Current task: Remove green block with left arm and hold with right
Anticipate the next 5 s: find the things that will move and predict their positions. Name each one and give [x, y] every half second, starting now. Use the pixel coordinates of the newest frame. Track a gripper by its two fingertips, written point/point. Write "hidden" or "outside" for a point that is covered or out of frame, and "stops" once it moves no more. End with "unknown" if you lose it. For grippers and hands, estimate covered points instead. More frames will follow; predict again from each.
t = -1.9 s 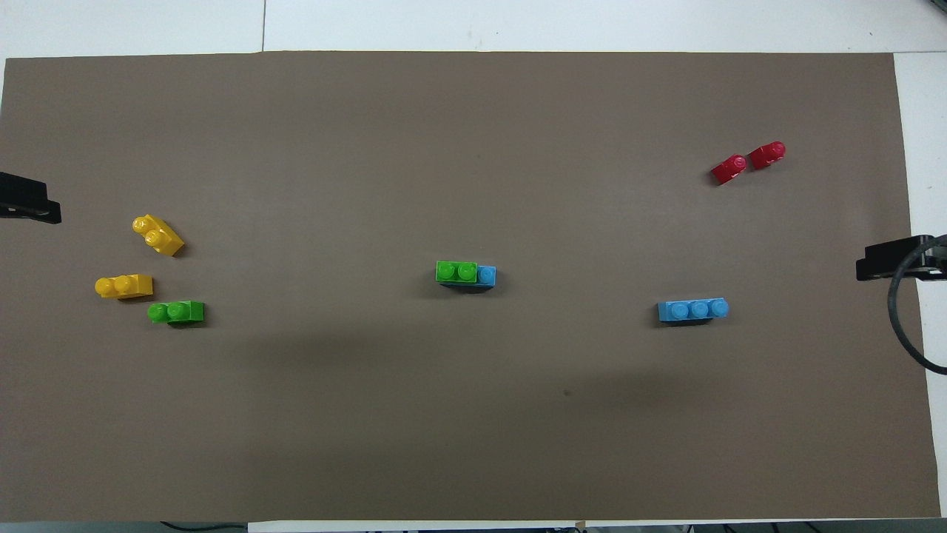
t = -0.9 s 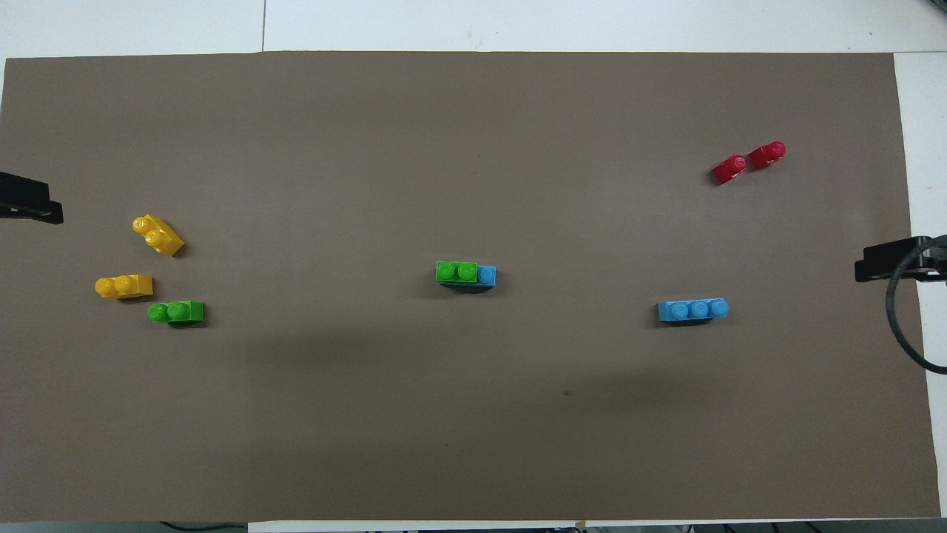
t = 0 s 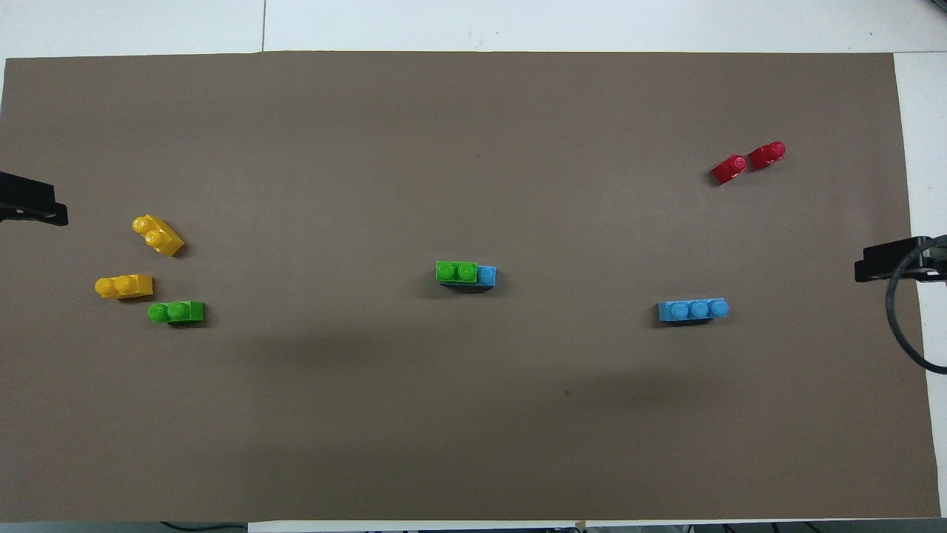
robot's left gripper: [56, 215]/outside [82, 218]/outside [168, 225]/[91, 263] [232, 233]/[164, 285] [279, 222]/[243, 293] [320, 226]/[309, 303] [368, 238]/[369, 313] [413, 248]/[415, 315] [429, 249]/[435, 310] [435, 249]/[442, 307] [436, 244]/[441, 302]
robot's right gripper: outside/[862, 271] [942, 276]/[857, 271] [941, 278]/[857, 272] [916, 278]/[835, 265] [787, 303]/[722, 265] [717, 314]/[664, 269] [623, 325]/[591, 266] [597, 328]/[569, 270] [565, 330]/[541, 273] [537, 331]/[518, 276] [520, 330]/[507, 273]

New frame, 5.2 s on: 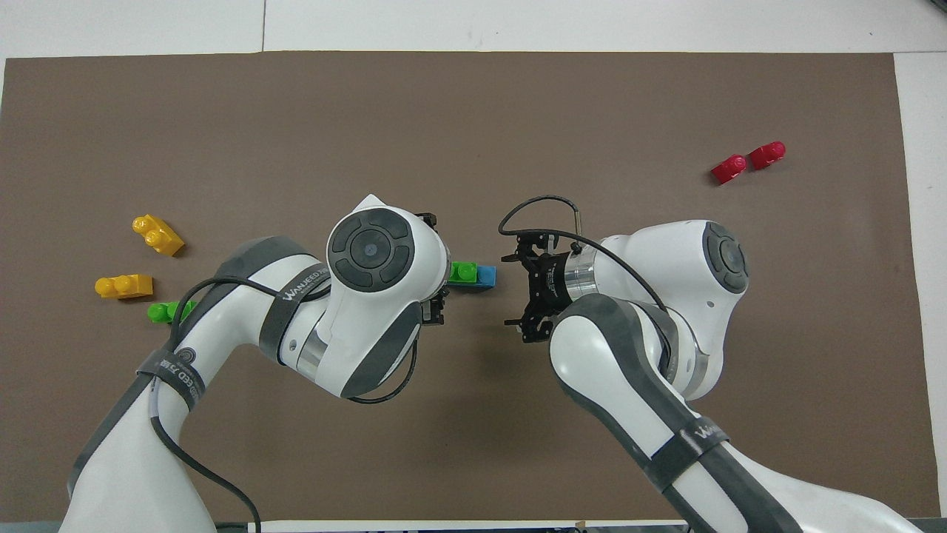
green block: [457, 272] [457, 272] [457, 272] [457, 272] [457, 273] [457, 274] [455, 282] [449, 288] stops
long blue block: [468, 277] [468, 277] [468, 277] [468, 277] [467, 277] [466, 278] [464, 285] [459, 290] stops
robot's left gripper: [432, 242]/[437, 299] [420, 235]/[426, 293] [427, 244]/[433, 300] [443, 255]/[452, 311] [447, 256]/[458, 312] [446, 260]/[457, 314] [444, 262]/[455, 316] [444, 275]/[451, 329] [446, 279]/[451, 324] [444, 279]/[445, 308] [437, 278]/[438, 298]
robot's right gripper: [509, 320]/[506, 263] [509, 316]/[510, 261] [502, 319]/[501, 267] [497, 317]/[497, 266] [486, 317]/[486, 266] [484, 312]/[485, 268] [481, 300]/[481, 282] stops

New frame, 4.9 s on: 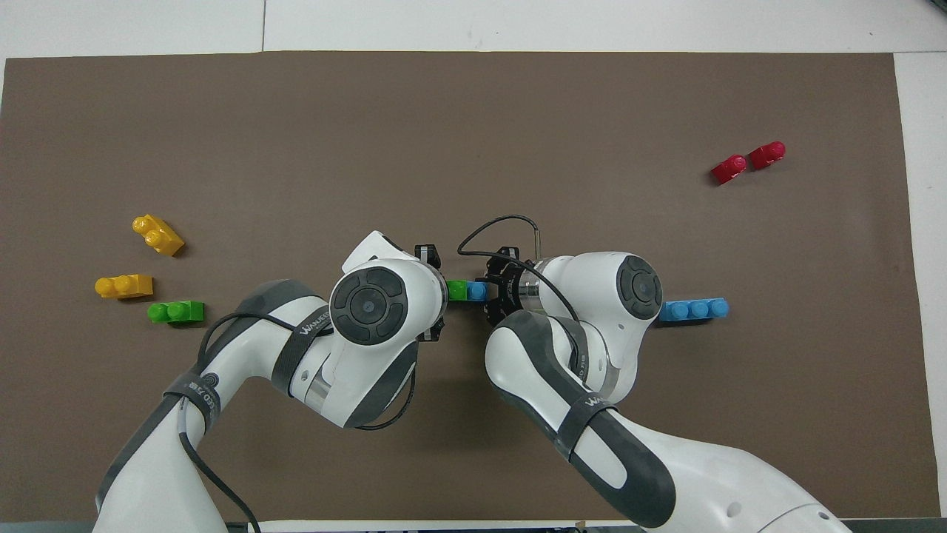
green block: [447, 290] [445, 284] [421, 268] [361, 266] [262, 264] [208, 262] [217, 257] [227, 255] stops
long blue block: [457, 292] [456, 287] [457, 286] [485, 267] [621, 233] [689, 223] [691, 235] [688, 240] [686, 235] [679, 236] [675, 237]
robot's left gripper: [437, 279]/[438, 299] [436, 273]/[437, 294] [410, 256]/[411, 279] [352, 250]/[350, 274] [250, 240]/[241, 262] [201, 246]/[190, 265] [214, 238]/[204, 255] [225, 239]/[214, 255] [227, 237]/[212, 258] [212, 210]/[181, 255] [167, 176]/[132, 227]
robot's right gripper: [480, 301]/[480, 282] [479, 296]/[479, 277] [478, 297]/[478, 277] [507, 274]/[506, 254] [663, 220]/[658, 199] [710, 229]/[703, 209] [707, 242]/[700, 223] [705, 245]/[700, 227] [704, 243]/[701, 224] [697, 243]/[693, 225] [701, 251]/[693, 208]

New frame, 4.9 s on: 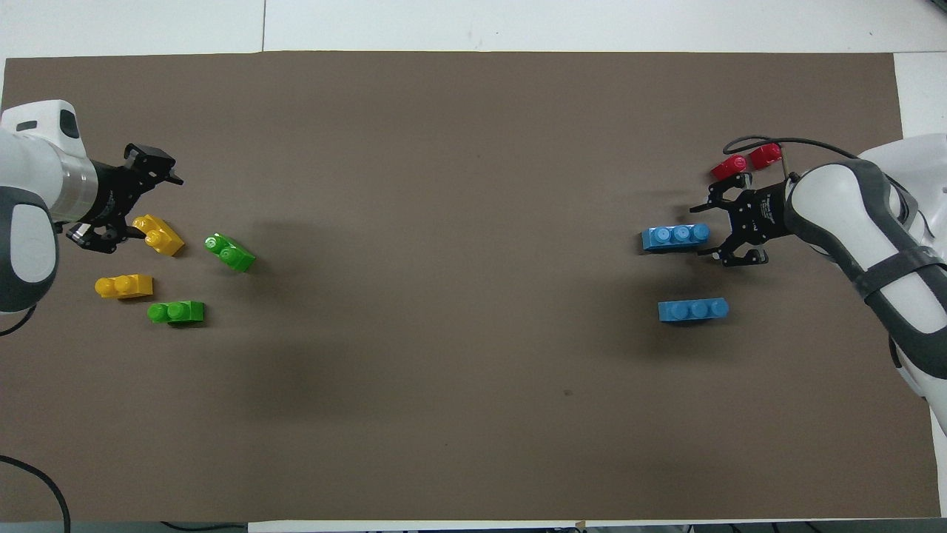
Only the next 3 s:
robot's left gripper: [171, 179]/[137, 229] [120, 161]/[69, 209] [73, 194]/outside [49, 217]/outside [48, 213]/outside [59, 206]/outside [53, 219]/outside
robot's right gripper: [700, 250]/[692, 211] [732, 241]/[716, 185] [846, 216]/[790, 180] [912, 219]/[836, 204] [921, 224]/[843, 211] stops

